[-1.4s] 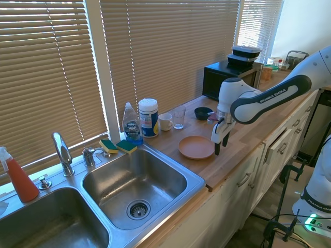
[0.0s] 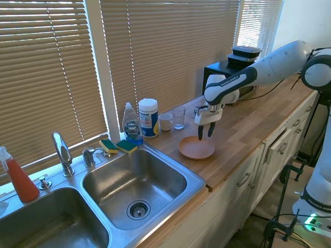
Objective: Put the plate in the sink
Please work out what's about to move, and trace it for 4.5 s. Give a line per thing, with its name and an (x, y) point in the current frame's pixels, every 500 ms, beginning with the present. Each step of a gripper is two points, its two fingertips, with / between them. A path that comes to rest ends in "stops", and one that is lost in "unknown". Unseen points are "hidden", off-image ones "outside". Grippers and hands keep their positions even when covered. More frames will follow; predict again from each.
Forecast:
orange plate: (197, 147) (197, 147) (196, 148) (194, 149) (194, 149) (190, 147) (177, 149) (148, 167) (134, 190) (134, 196)
robot gripper: (200, 140)/(209, 137) (201, 143)/(209, 139) (202, 144)/(208, 140) (203, 145)/(206, 142) (203, 144)/(205, 142) (200, 140)/(201, 139) (187, 140)/(189, 138) (161, 155)/(162, 153) (146, 174)/(147, 172) (145, 181)/(147, 178)

